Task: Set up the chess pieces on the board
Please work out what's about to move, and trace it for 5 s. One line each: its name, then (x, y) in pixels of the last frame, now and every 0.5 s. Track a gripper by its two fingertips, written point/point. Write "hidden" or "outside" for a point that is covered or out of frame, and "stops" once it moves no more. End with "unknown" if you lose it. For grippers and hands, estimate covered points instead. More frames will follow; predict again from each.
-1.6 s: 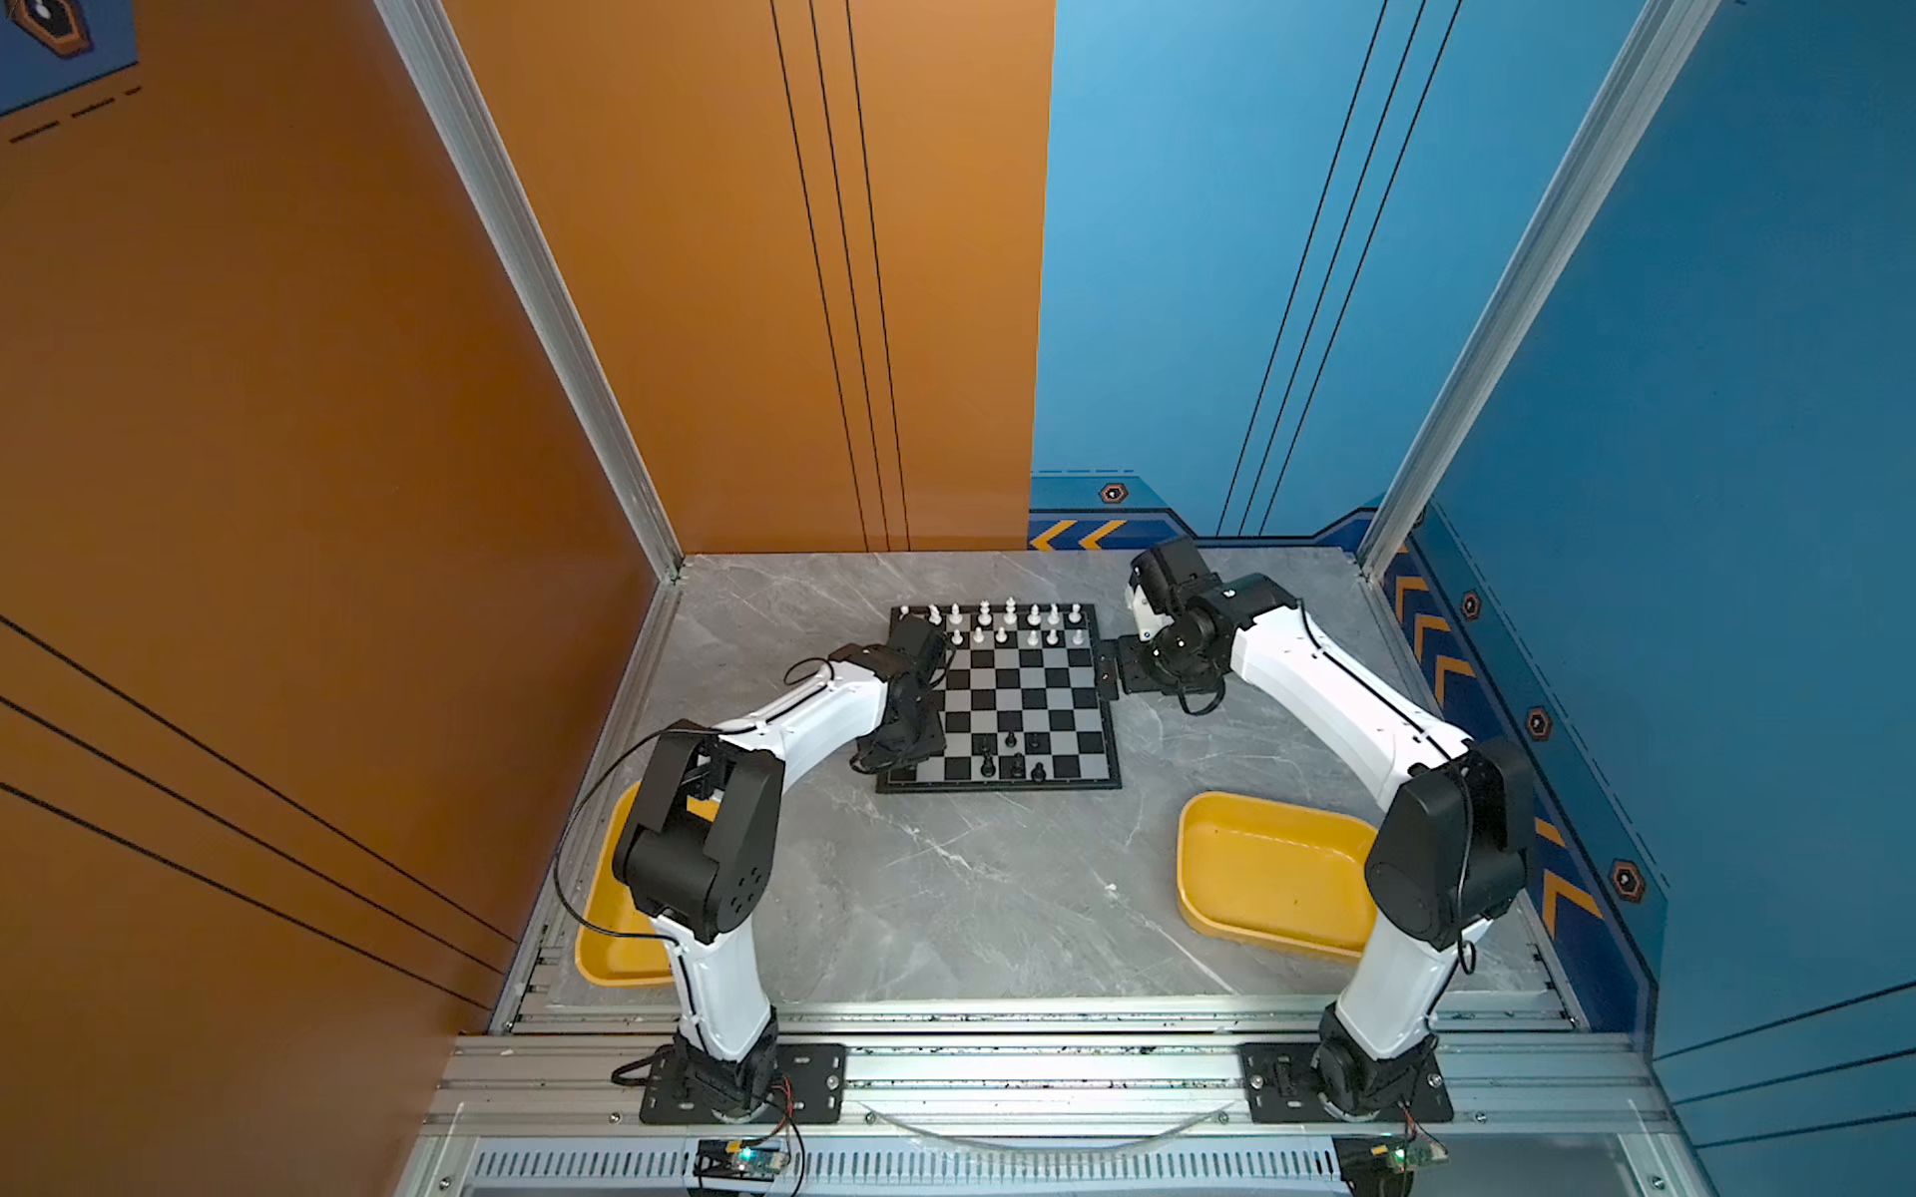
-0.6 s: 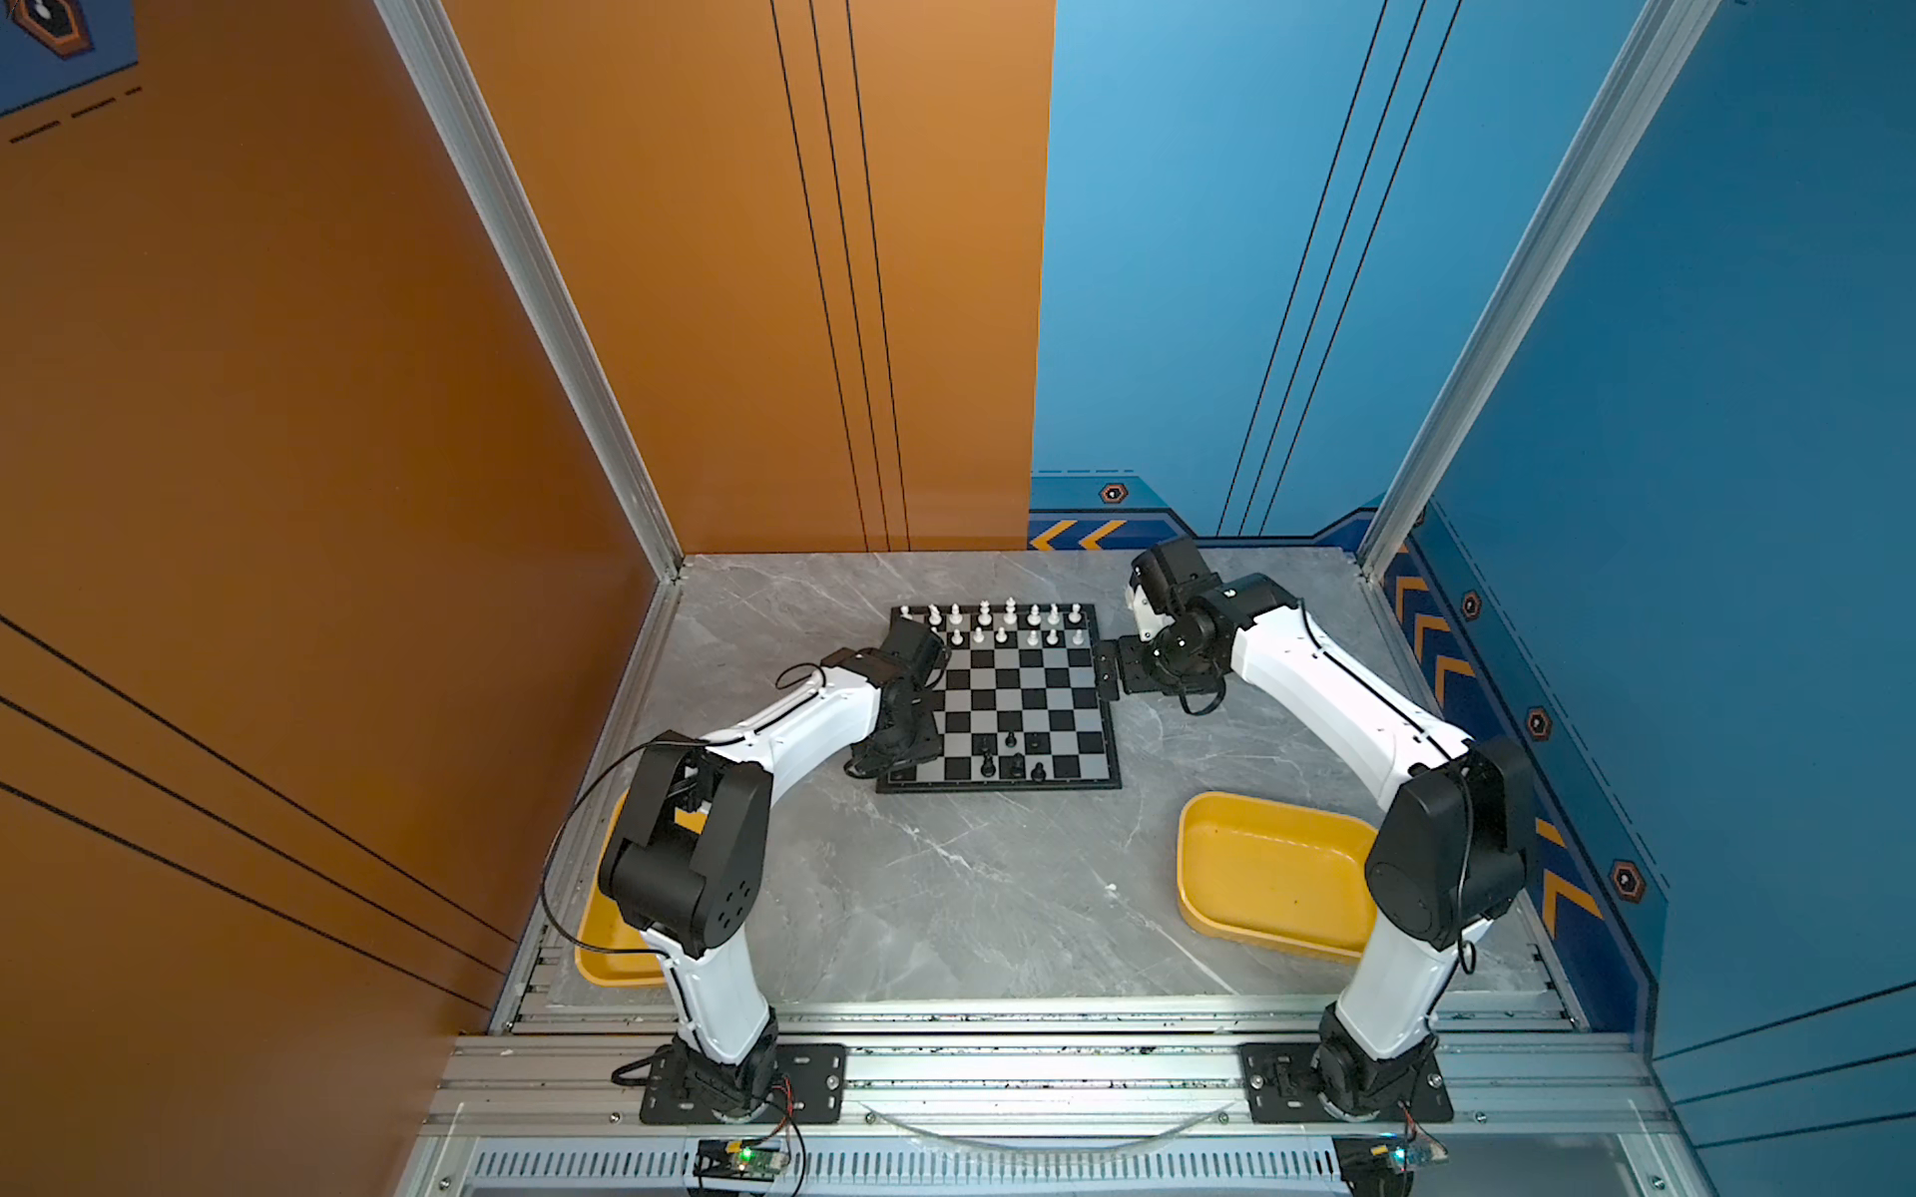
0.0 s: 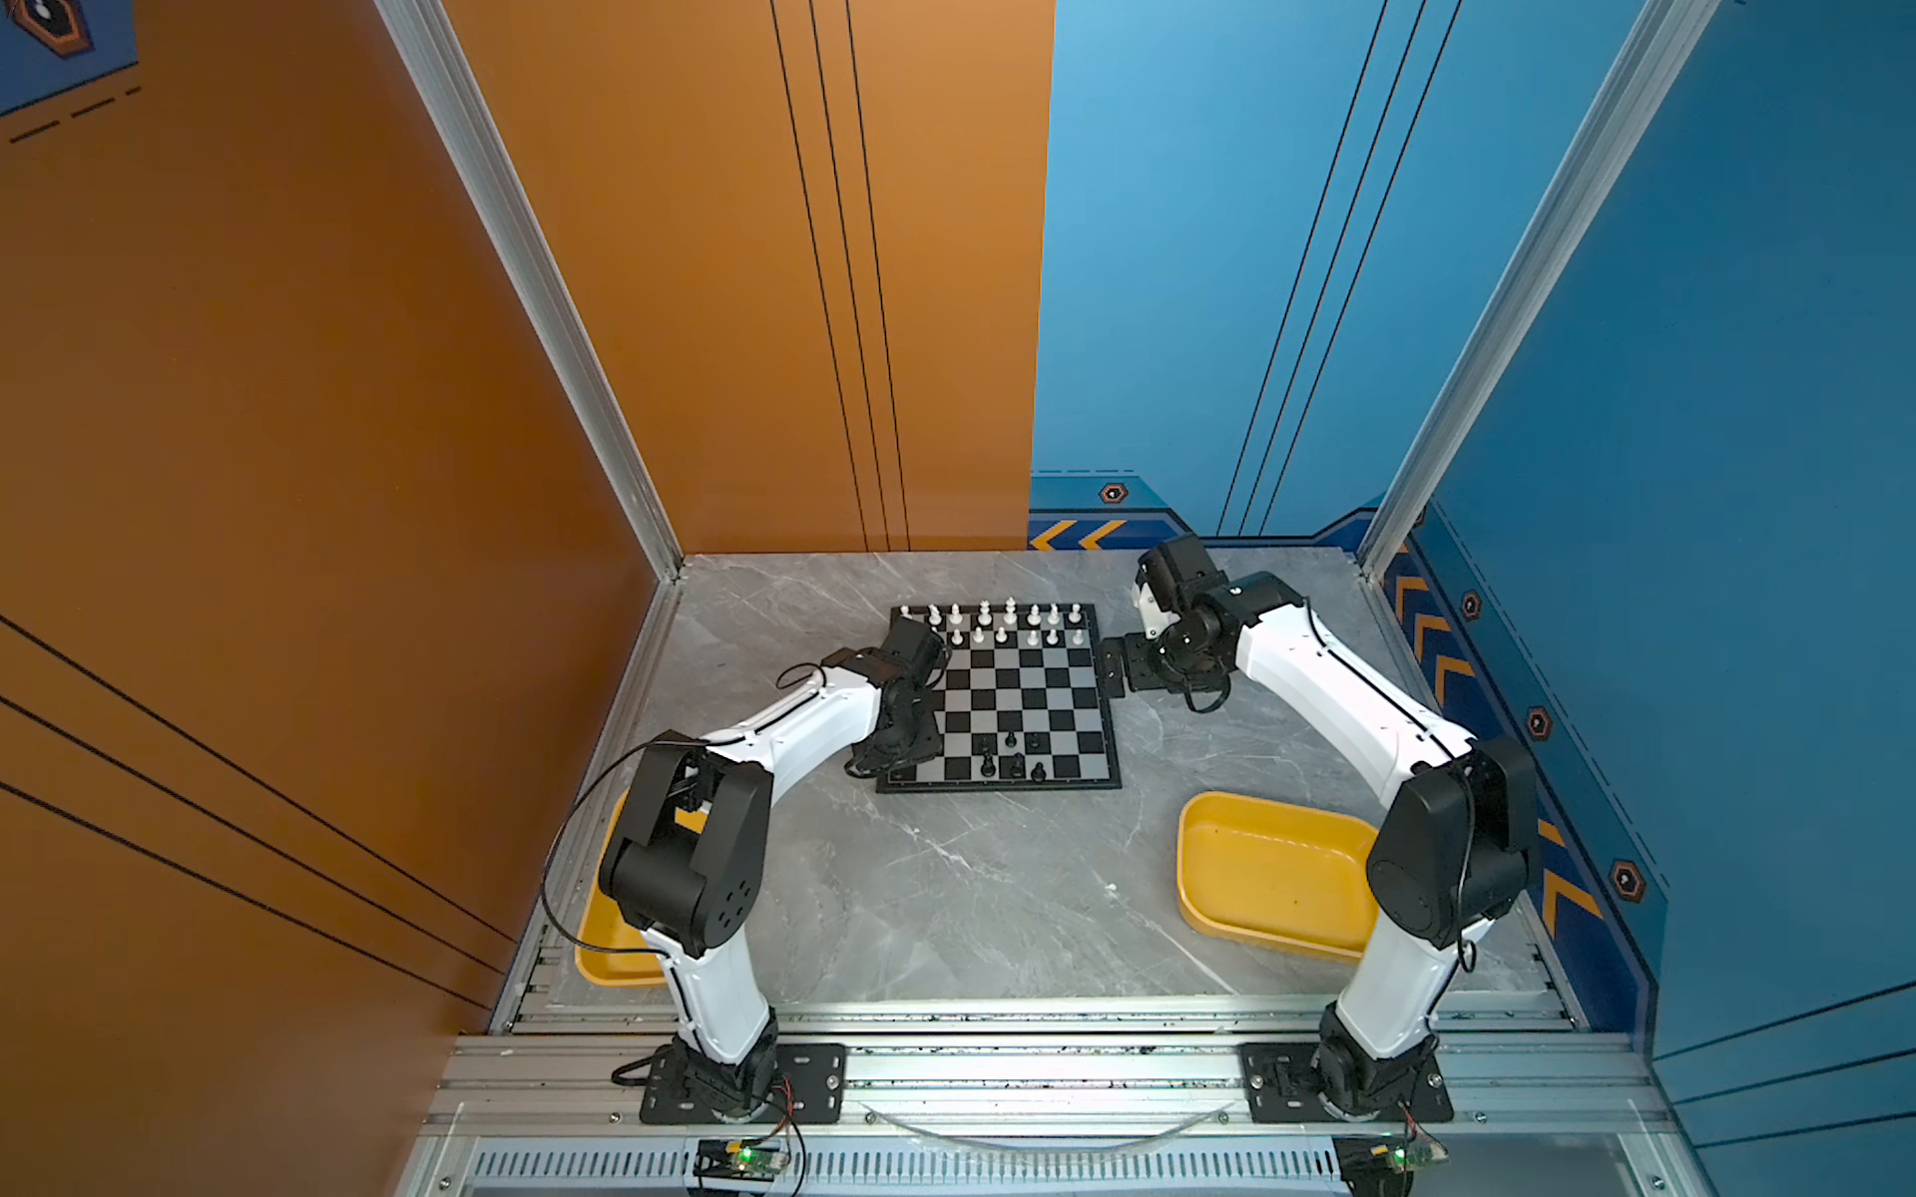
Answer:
yellow tray: (665, 883) (665, 883) (665, 883) (665, 883) (665, 883) (665, 882) (677, 865) (689, 847) (712, 812) (755, 744) (760, 739)
black chess piece: hidden hidden hidden hidden (724, 850) (725, 849) (734, 833) (742, 817) (763, 786) (805, 729) (808, 724)
black chess piece: hidden hidden hidden hidden (671, 877) (671, 877) hidden hidden hidden (754, 747) (757, 742)
black chess piece: hidden hidden hidden hidden hidden (671, 859) hidden hidden hidden (752, 732) (757, 727)
black chess piece: hidden hidden hidden hidden (715, 883) (716, 882) (726, 865) (735, 847) (756, 815) (796, 756) (799, 751)
left gripper: (892, 769)/(907, 769) (890, 771)/(905, 771) (887, 763)/(902, 763) (878, 746)/(893, 745) (767, 764)/(782, 755) (734, 813)/(746, 804) (743, 792)/(755, 783) (751, 772)/(763, 763) (770, 740)/(782, 731) (808, 685)/(820, 676) (800, 688)/(813, 680)

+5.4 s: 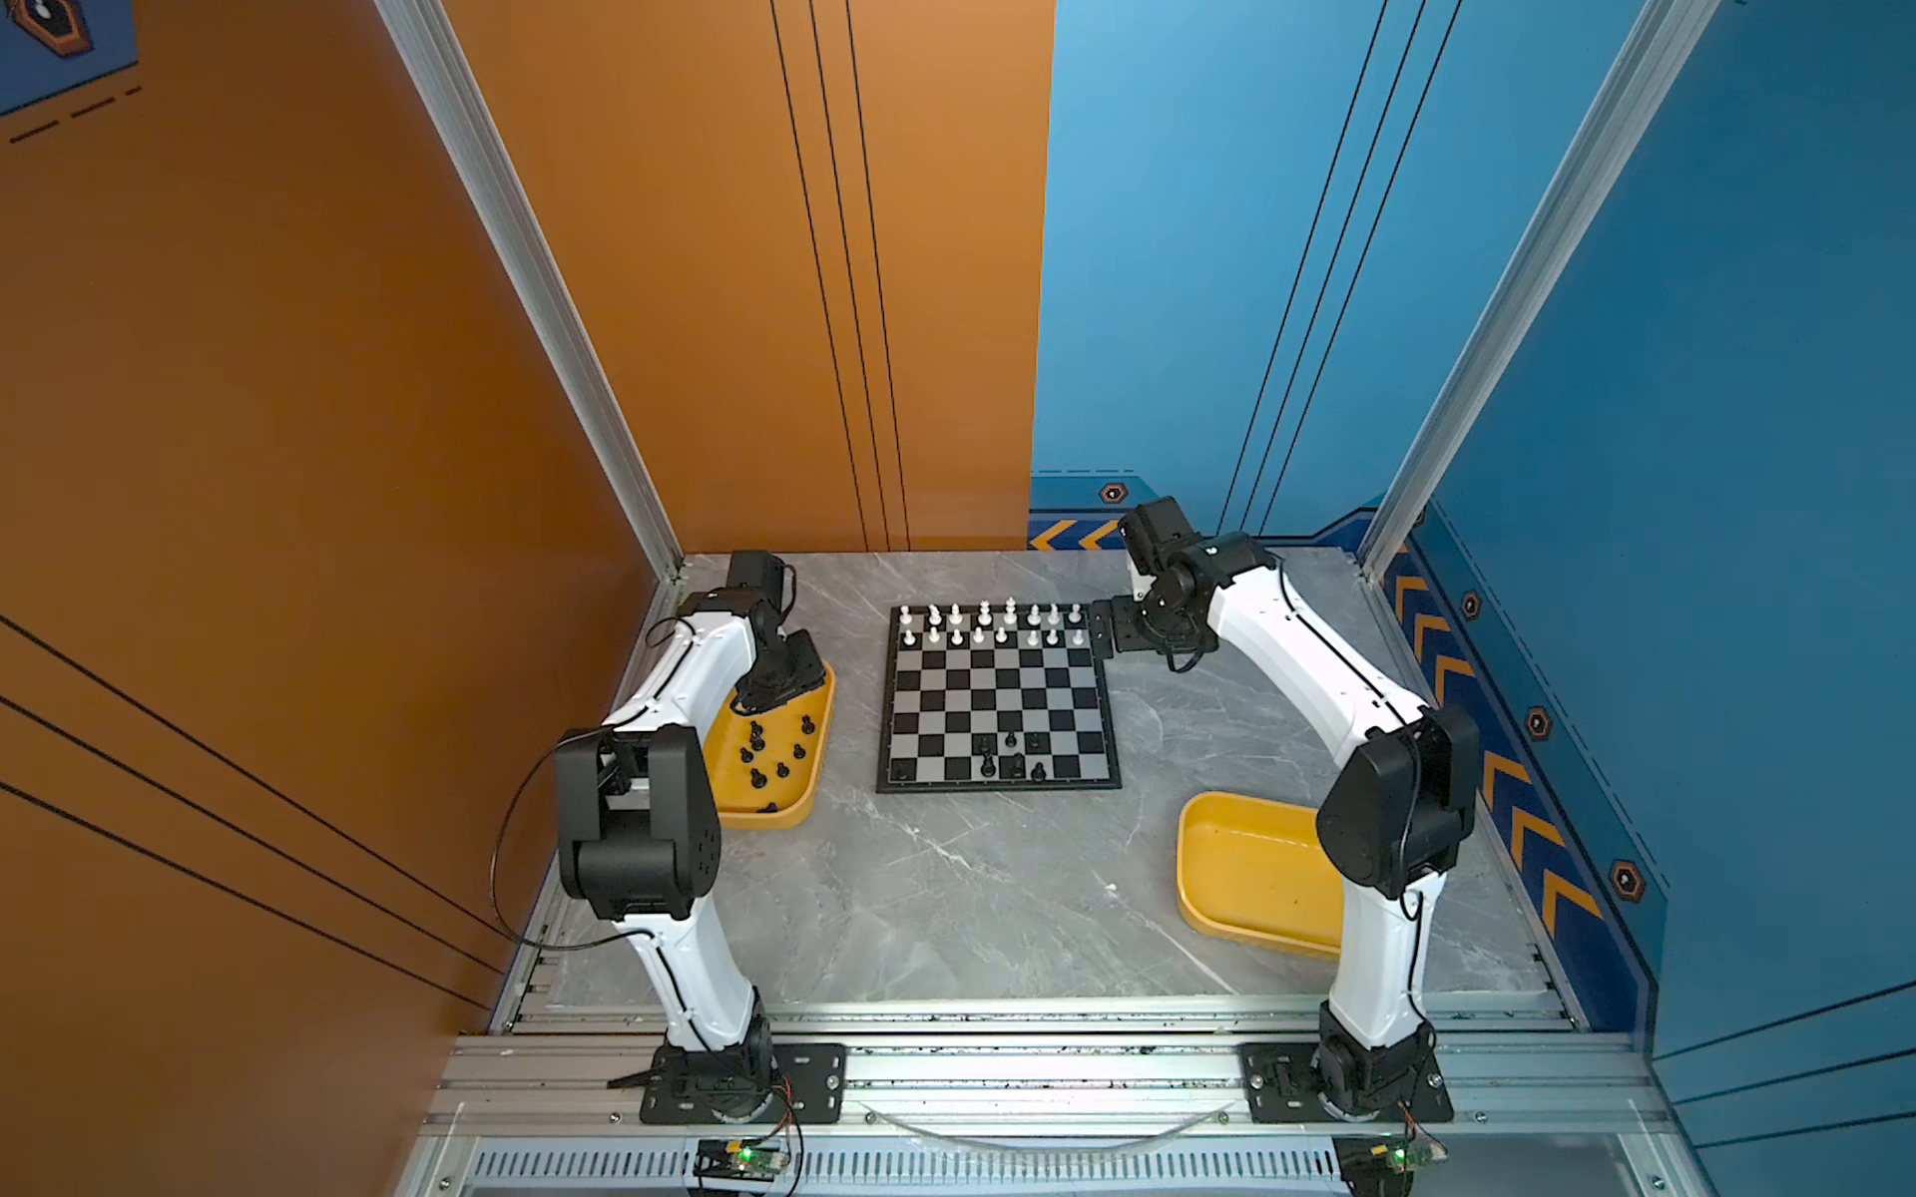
black chess piece: (808, 724) (808, 724) (808, 724) (808, 722) (807, 704) (805, 682) hidden hidden hidden hidden (1093, 766)
left gripper: (787, 700)/(802, 694) (795, 715)/(812, 709) (799, 724)/(816, 718) (801, 722)/(814, 717) (801, 704)/(813, 701) (840, 688)/(852, 686) (942, 703)/(953, 703) (1043, 718)/(1055, 720) (1089, 742)/(1101, 745) (1089, 759)/(1101, 762) (1085, 761)/(1101, 766)
right gripper: (1090, 613)/(1093, 646) (1082, 615)/(1085, 650) (1078, 616)/(1081, 652) (1078, 618)/(1081, 654) (1074, 622)/(1077, 658) (1100, 642)/(1101, 680) (1178, 684)/(1174, 726) (1256, 725)/(1246, 772) (1289, 748)/(1277, 795) (1296, 757)/(1282, 806) (1303, 766)/(1288, 817)

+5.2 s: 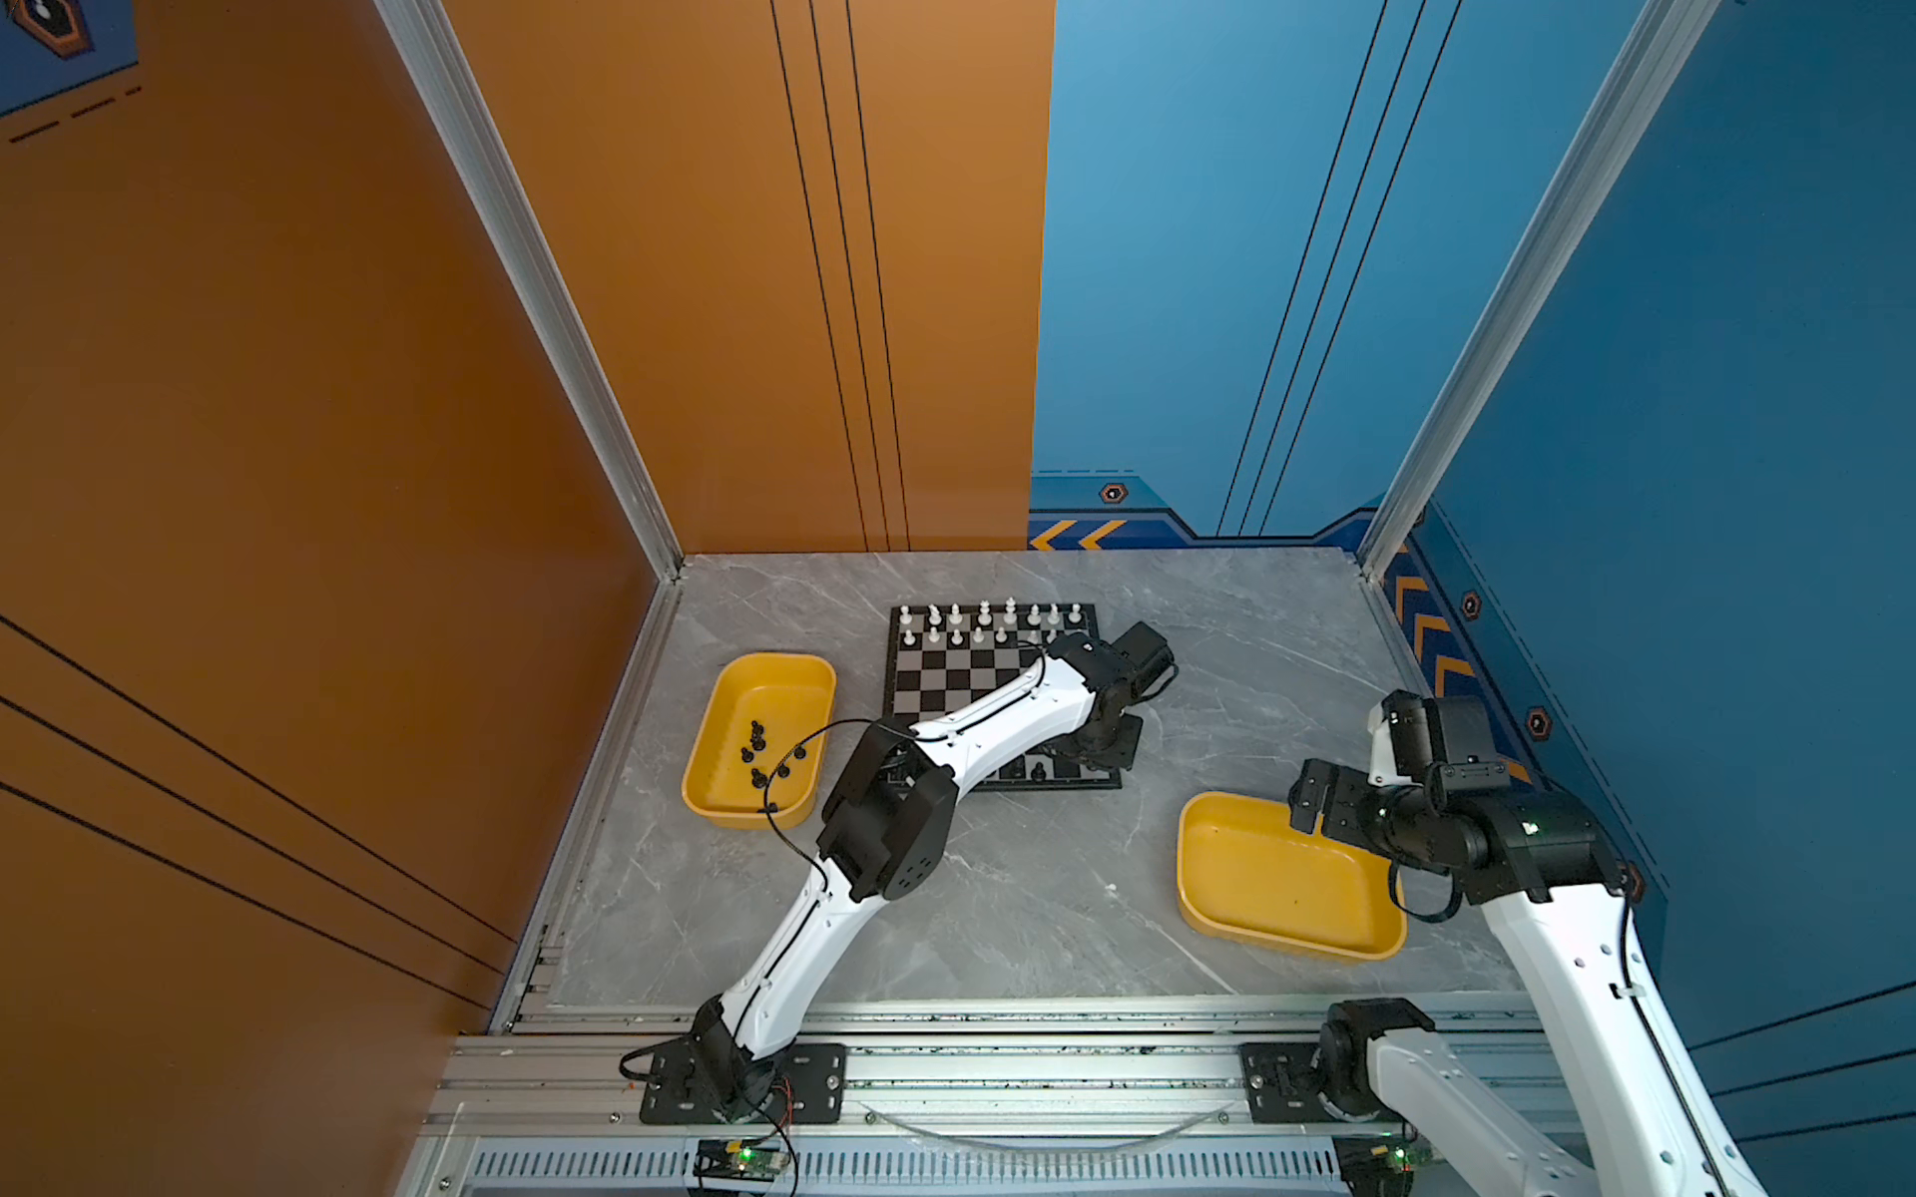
left gripper: (1084, 760)/(1102, 766) (1084, 760)/(1102, 766) (971, 684)/(989, 687) (776, 719)/(794, 713) (761, 727)/(779, 721) (753, 731)/(771, 726) (751, 735)/(769, 729) (749, 739)/(767, 733) (749, 742)/(766, 736) (751, 742)/(764, 736) (768, 725)/(780, 720)
right gripper: (1305, 769)/(1290, 820) (1305, 769)/(1290, 823) (1255, 733)/(1248, 784) (1141, 687)/(1141, 728) (1098, 655)/(1100, 693) (1074, 638)/(1077, 675) stops

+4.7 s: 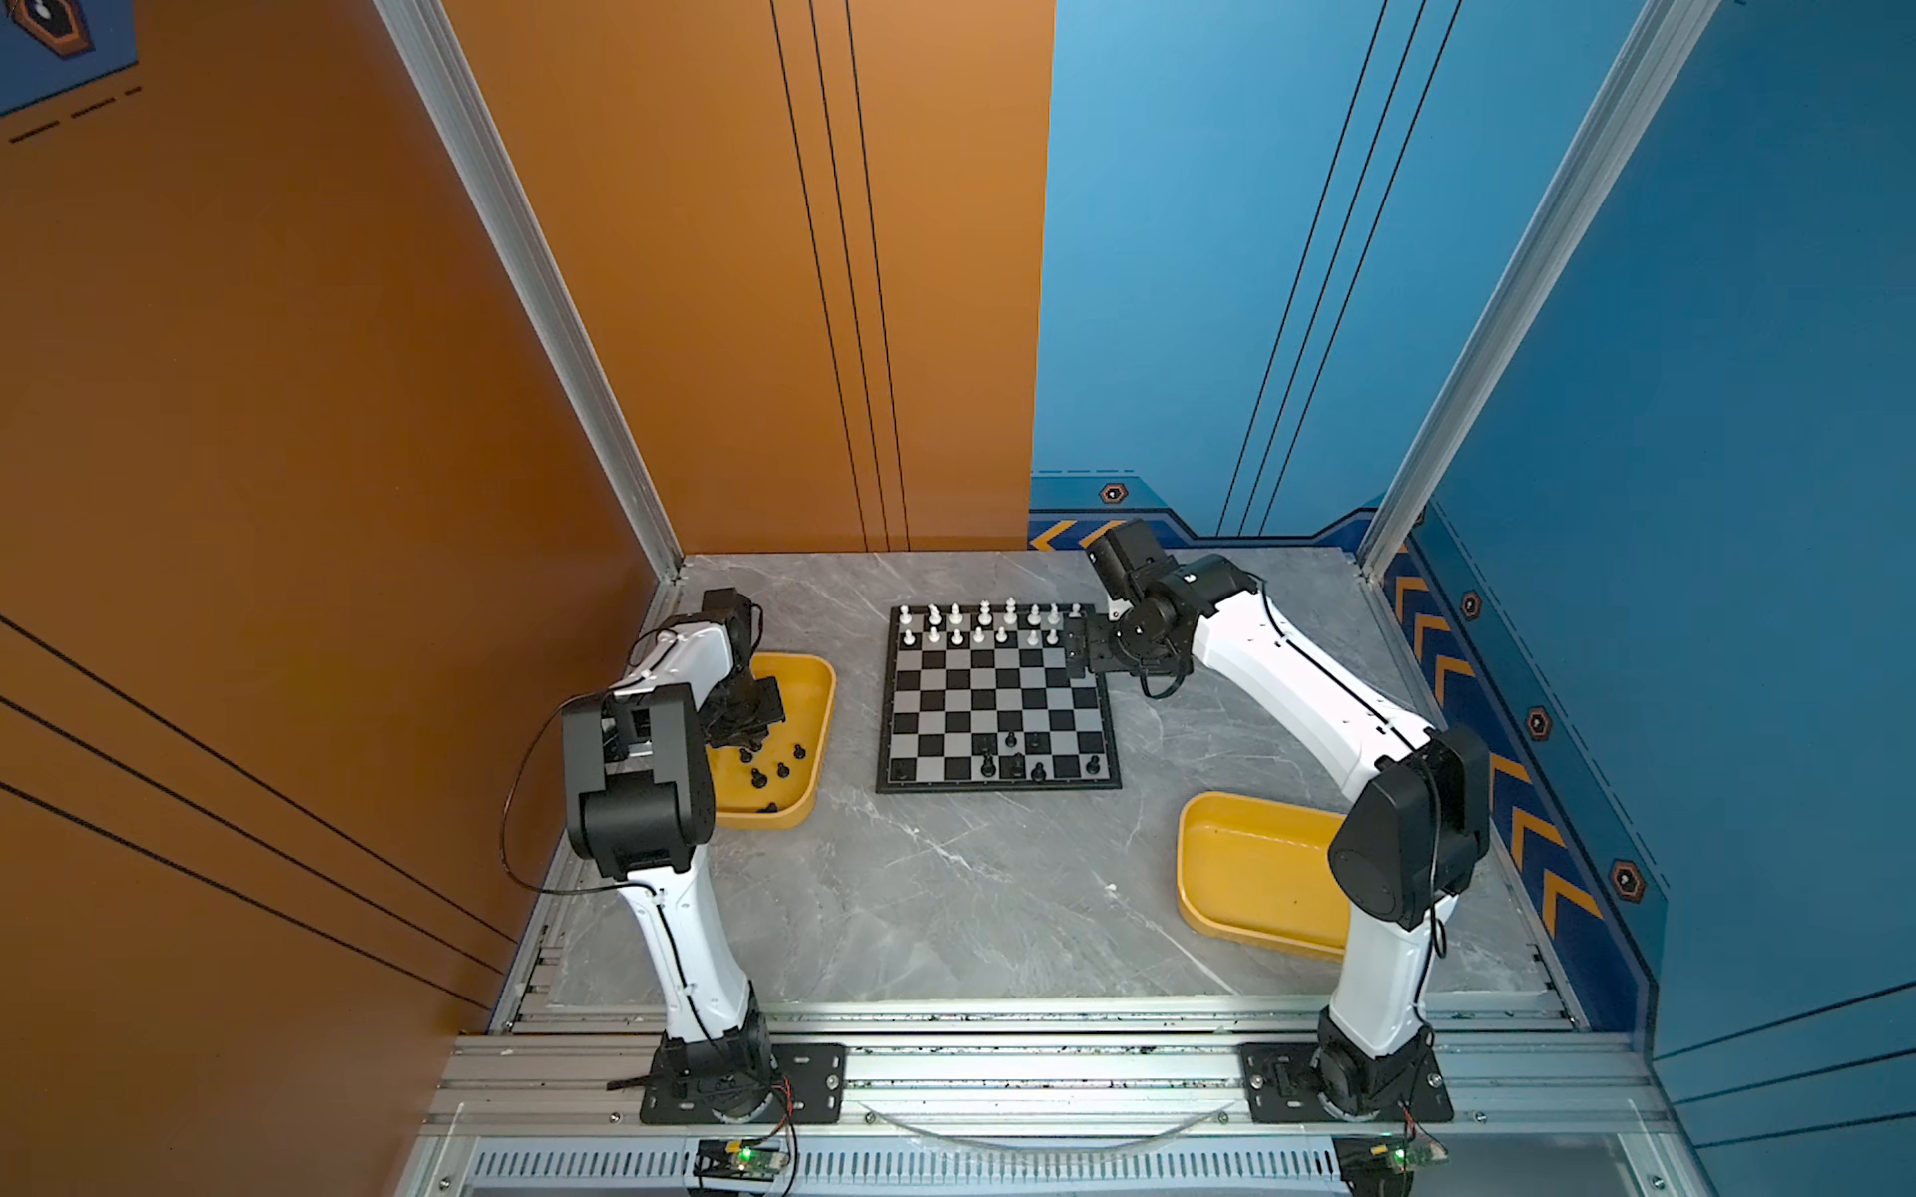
black chess piece: (757, 742) hidden hidden hidden hidden (931, 766) stops
left gripper: (751, 742)/(763, 736) (783, 710)/(795, 706) (847, 707)/(859, 705) (922, 747)/(934, 747) (928, 763)/(940, 763) (924, 762)/(938, 762) (922, 758)/(940, 758) (922, 754)/(940, 754) (919, 751)/(937, 751) (846, 756)/(862, 752) (750, 763)/(765, 754)
right gripper: (1066, 625)/(1069, 661) (1083, 642)/(1086, 680) (1111, 668)/(1114, 708) (1151, 699)/(1153, 742) (1169, 705)/(1169, 750) (1174, 703)/(1174, 748) (1172, 703)/(1172, 747) (1169, 702)/(1169, 745) (1166, 699)/(1166, 743) (1144, 686)/(1144, 729) (1112, 669)/(1112, 710)

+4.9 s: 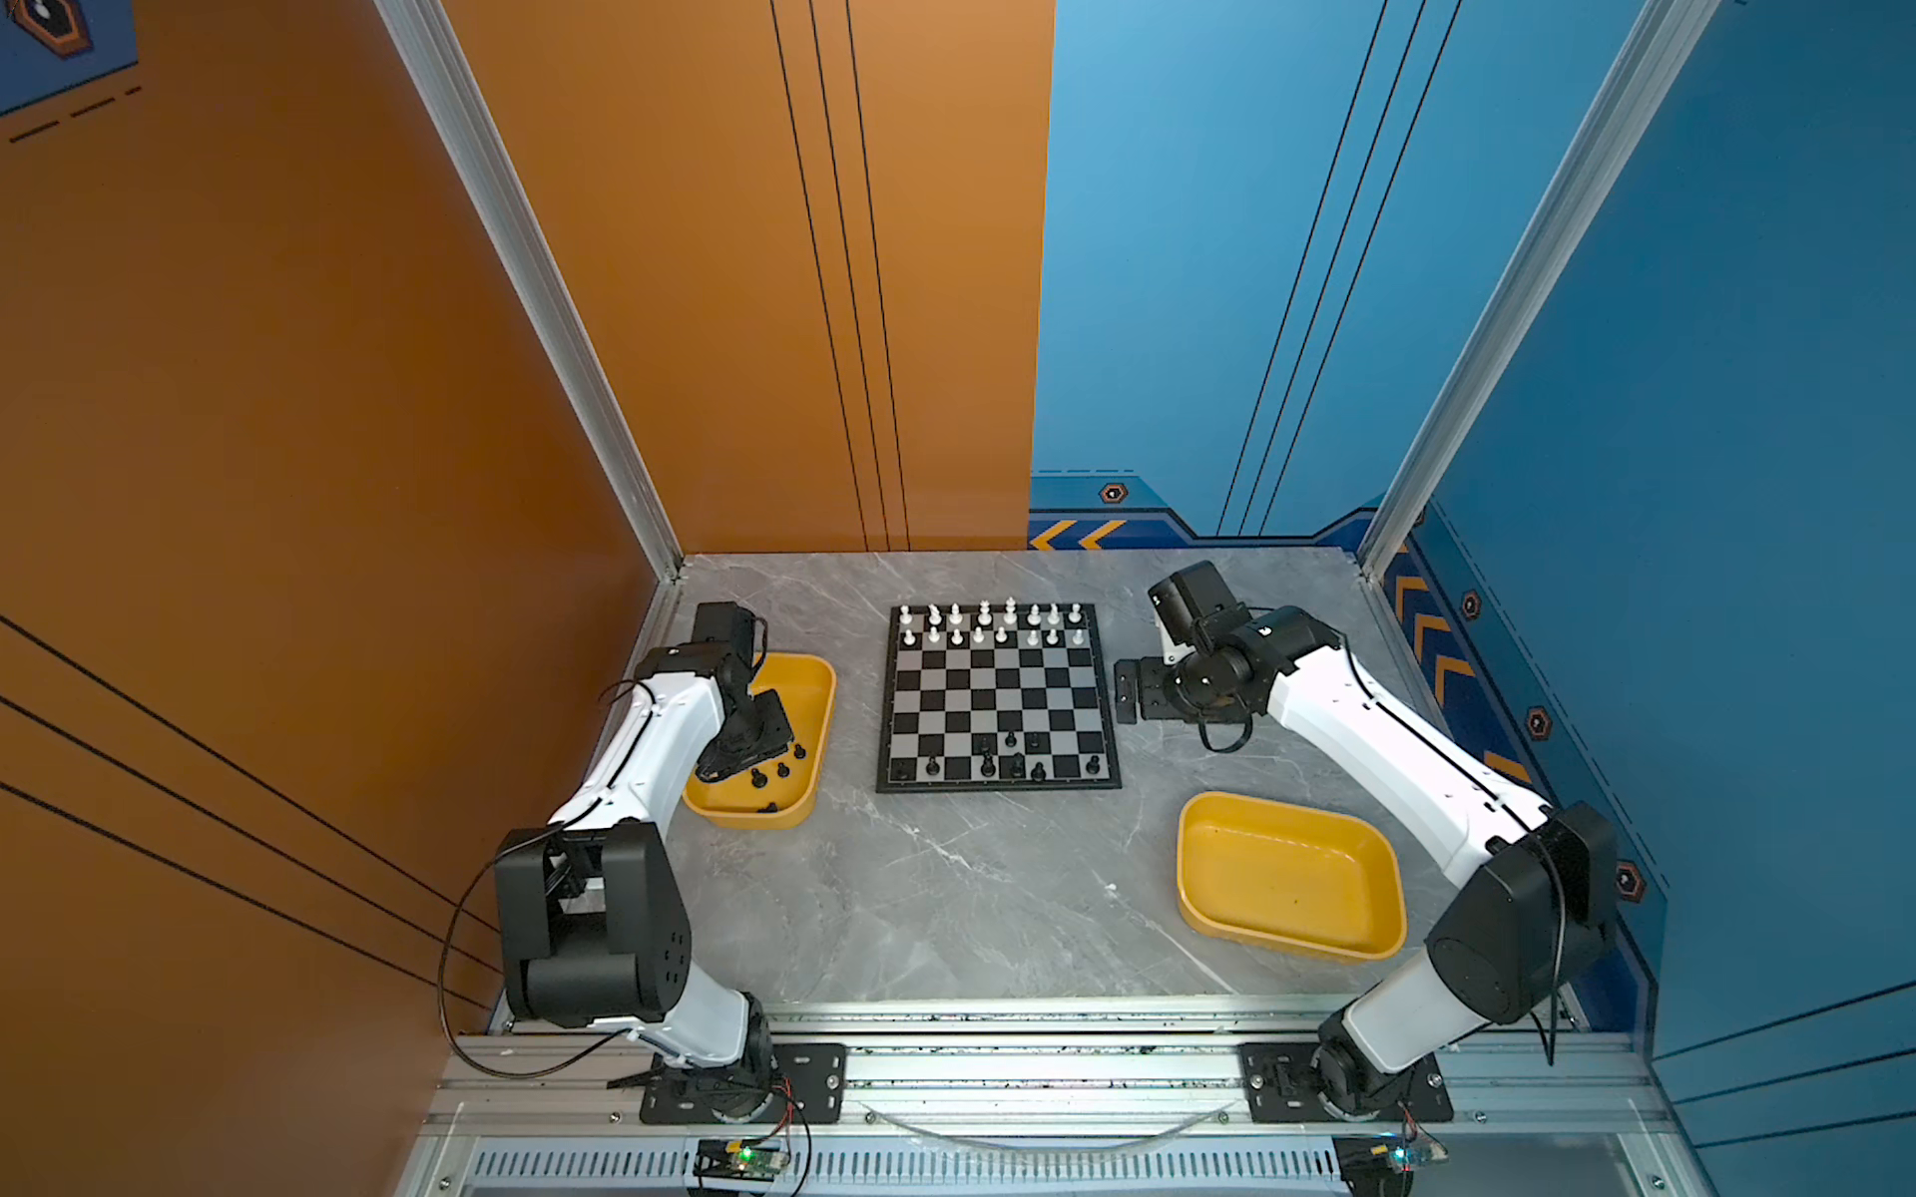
left gripper: (751, 766)/(766, 757) (746, 751)/(760, 742) (748, 724)/(763, 718) (748, 727)/(763, 721) (748, 724)/(763, 718) (749, 724)/(764, 718) (751, 724)/(766, 718) (753, 725)/(768, 719) (758, 727)/(772, 722) (760, 727)/(772, 724) (768, 710)/(780, 707)
right gripper: (1117, 670)/(1117, 712) (1093, 661)/(1096, 700) (1087, 649)/(1090, 688) (1090, 640)/(1093, 679) (1090, 638)/(1093, 676) (1090, 640)/(1093, 677) (1093, 642)/(1096, 680) stops

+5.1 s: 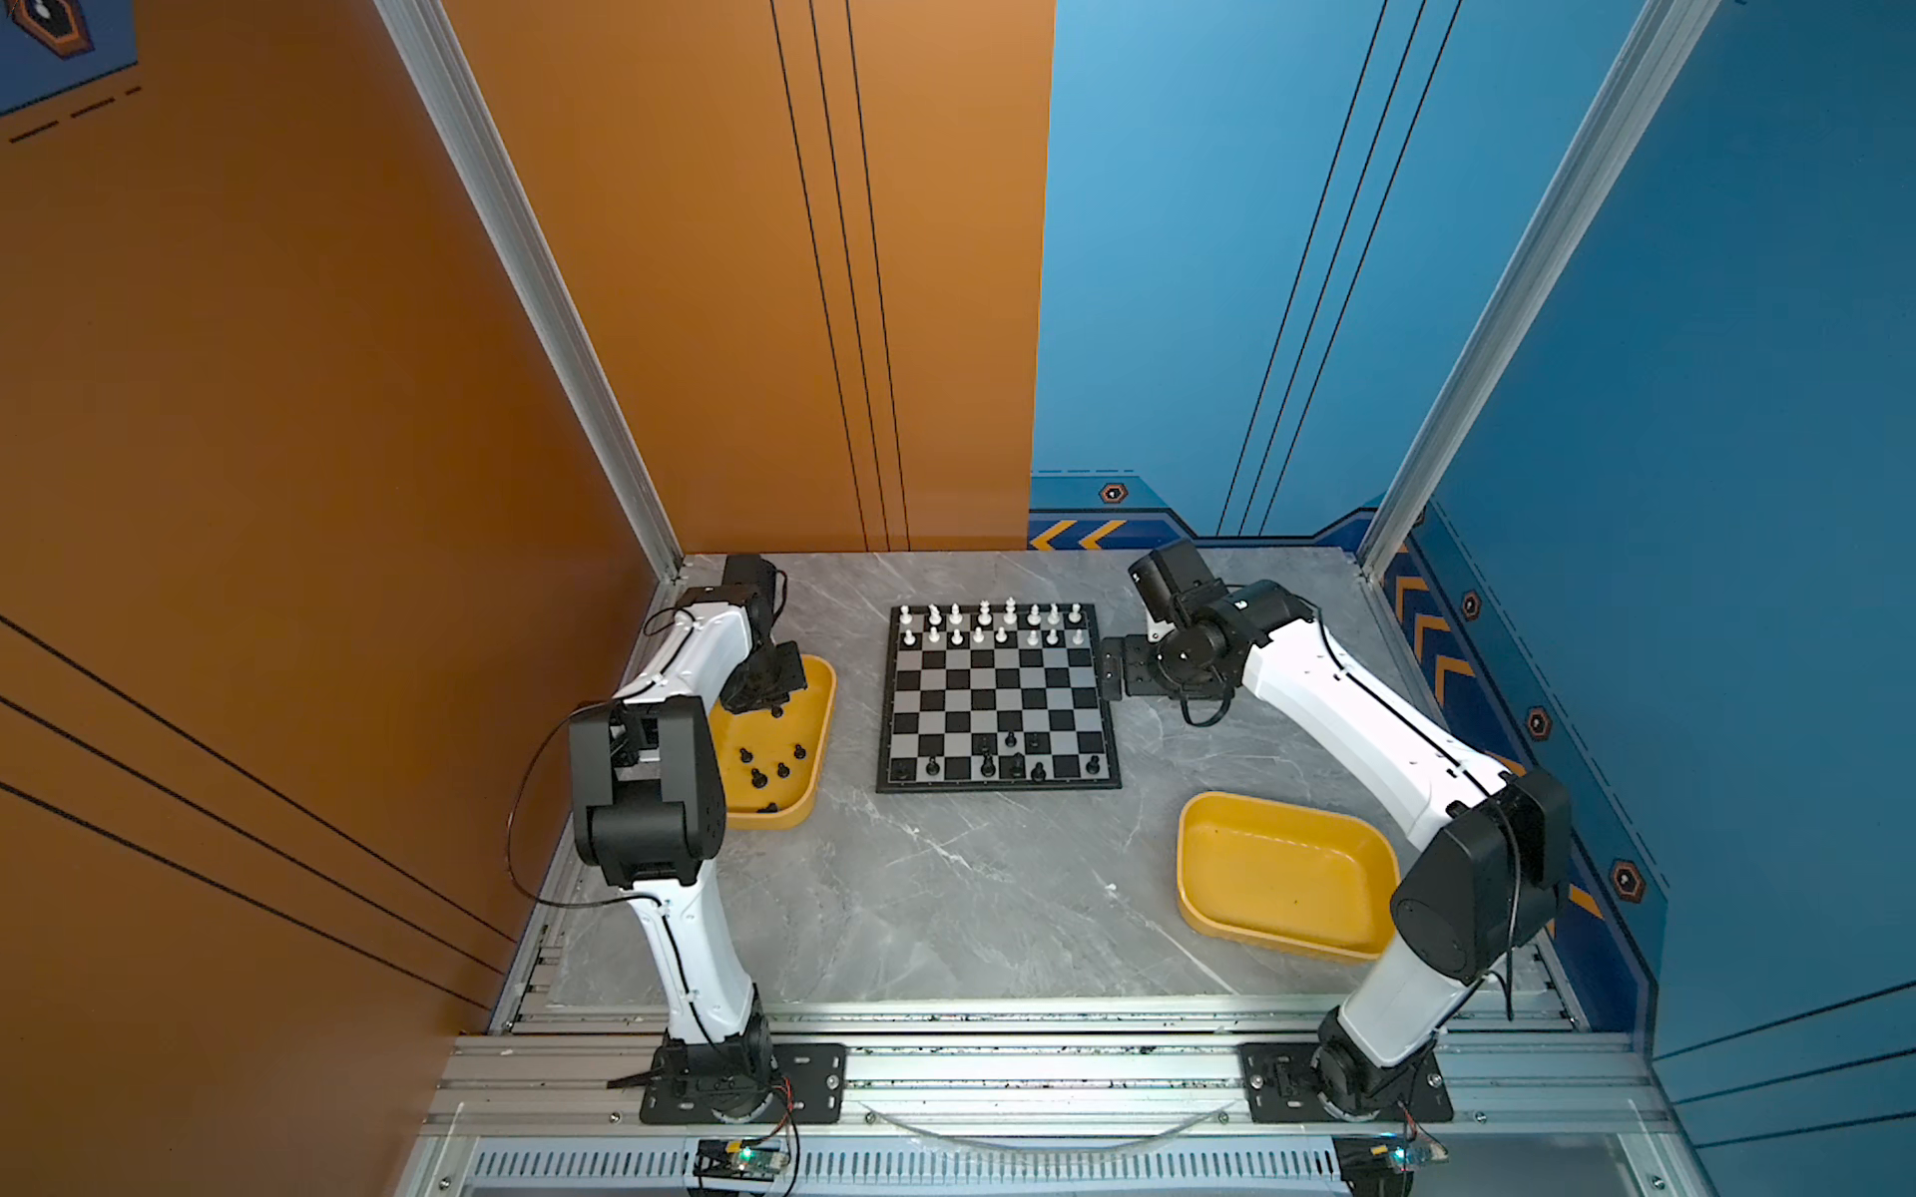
black chess piece: (775, 709) hidden hidden hidden (901, 745) stops
left gripper: (769, 706)/(781, 703) (841, 694)/(853, 691) (885, 715)/(897, 715) (893, 736)/(905, 736) (894, 738)/(909, 738) (848, 738)/(865, 736) (775, 742)/(790, 736) (781, 763)/(799, 757) (790, 751)/(808, 745) stops
right gripper: (1102, 649)/(1105, 688) (1117, 667)/(1117, 706) (1137, 678)/(1138, 722) (1147, 681)/(1149, 724) (1156, 679)/(1156, 724) (1152, 678)/(1152, 722) (1141, 676)/(1141, 718) (1126, 673)/(1126, 715) (1024, 694)/(1027, 739) (1020, 683)/(1023, 726) (1020, 678)/(1023, 719)

